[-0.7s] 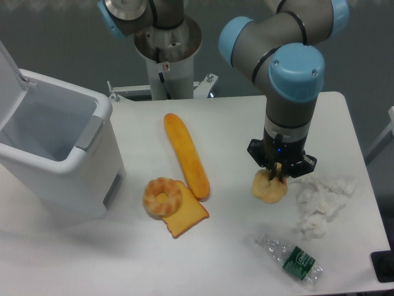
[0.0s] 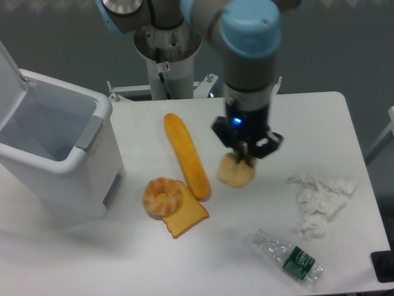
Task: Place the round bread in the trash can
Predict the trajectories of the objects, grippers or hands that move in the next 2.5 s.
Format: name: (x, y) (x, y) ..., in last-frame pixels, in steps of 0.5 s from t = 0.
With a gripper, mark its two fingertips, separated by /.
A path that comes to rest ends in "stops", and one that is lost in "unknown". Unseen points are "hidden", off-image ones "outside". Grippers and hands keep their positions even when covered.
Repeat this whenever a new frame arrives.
round bread roll: (236, 170) (154, 144) (79, 125) (47, 109) hidden hidden
black robot gripper: (239, 162)/(250, 165) (158, 133)/(169, 138) (85, 115)/(96, 123) (63, 101)/(82, 113) (118, 114)/(147, 129) (174, 127)/(212, 144)

